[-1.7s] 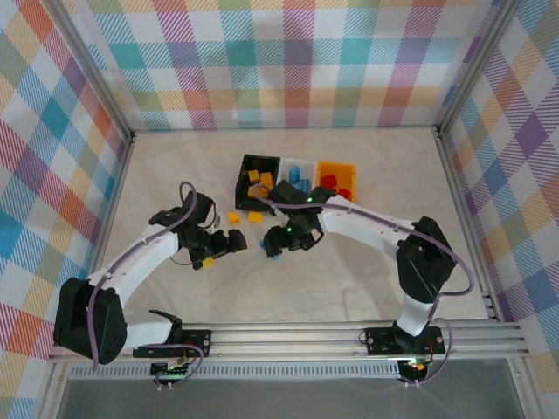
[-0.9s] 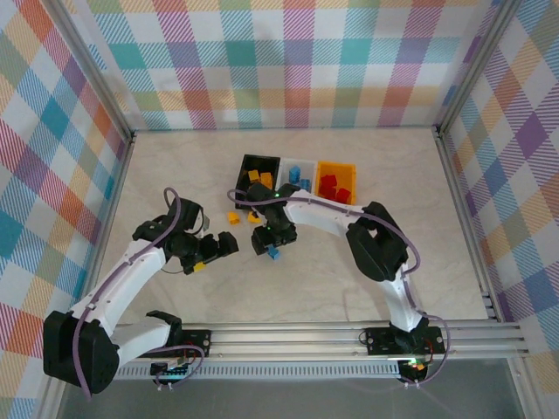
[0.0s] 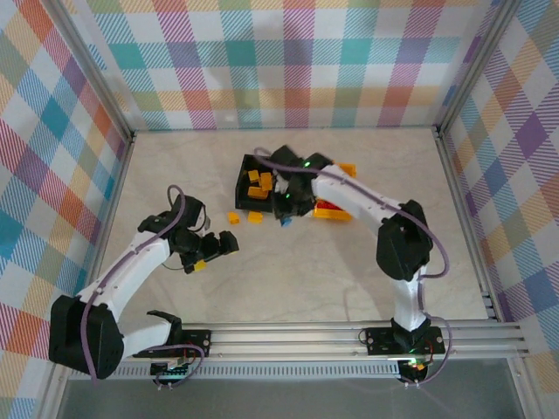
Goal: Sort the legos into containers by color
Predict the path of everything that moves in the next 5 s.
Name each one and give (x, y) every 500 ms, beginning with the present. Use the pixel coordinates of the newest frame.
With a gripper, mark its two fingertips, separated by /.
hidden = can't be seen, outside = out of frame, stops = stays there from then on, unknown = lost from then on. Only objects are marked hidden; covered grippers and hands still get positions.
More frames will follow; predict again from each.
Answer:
blue lego brick: (285, 217) (290, 203) (295, 189) (299, 178) stops
small yellow lego brick: (233, 217) hidden hidden hidden (233, 219) (231, 221) (233, 210) (245, 181) hidden hidden (253, 187)
robot's left gripper: (206, 264)/(233, 251) (210, 251)/(238, 241) (209, 252)/(238, 242) (215, 236)/(240, 229) (222, 222)/(241, 219) (228, 219)/(238, 217) (224, 219)/(233, 216) (239, 172)/(249, 169) (249, 176)/(264, 171) (235, 221)/(257, 220) (237, 231)/(263, 232)
robot's right gripper: (281, 216)/(288, 215) (298, 168)/(304, 170) (299, 166)/(315, 171) (318, 206)/(336, 213) (319, 220)/(337, 227) (310, 215)/(328, 222) (304, 222)/(322, 228) (306, 231)/(325, 237) (311, 236)/(330, 240) (307, 238)/(326, 244) (304, 238)/(323, 243)

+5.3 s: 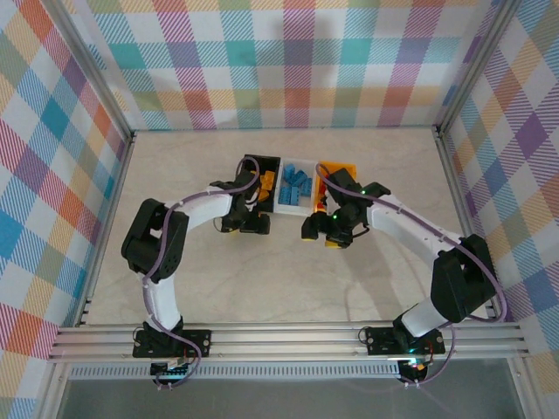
yellow lego brick: hidden hidden hidden (255, 217) (255, 217) (254, 218) (250, 220) (250, 211) (259, 170) stops
robot's left gripper: (237, 229)/(262, 231) (237, 228)/(260, 230) (246, 206)/(270, 208) (249, 207)/(270, 209) (248, 209)/(266, 210) (244, 214)/(262, 215) (246, 216)/(257, 217) (245, 204)/(257, 204) (258, 154)/(271, 153) (253, 163)/(269, 161) (252, 159)/(269, 156)

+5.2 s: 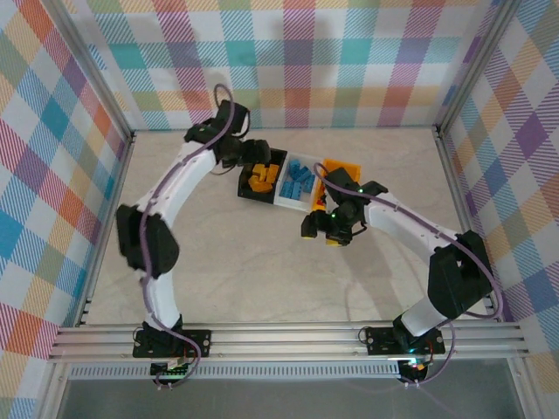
robot's left gripper: (240, 160)/(263, 156) (194, 199)/(227, 194) (175, 216)/(210, 215) (176, 211)/(210, 209) (174, 211)/(208, 208) (164, 211)/(198, 207) (166, 213)/(197, 210) (179, 209)/(209, 208) (184, 213)/(213, 213) (178, 210)/(208, 208) (178, 210)/(207, 208)
robot's right gripper: (305, 237)/(326, 242) (311, 208)/(341, 209) (326, 204)/(357, 193) (365, 194)/(399, 194) (382, 199)/(413, 204) (370, 201)/(398, 202) (367, 202)/(395, 202) (367, 202)/(395, 201) (367, 202)/(395, 201) (365, 203)/(393, 201) (368, 196)/(397, 195)

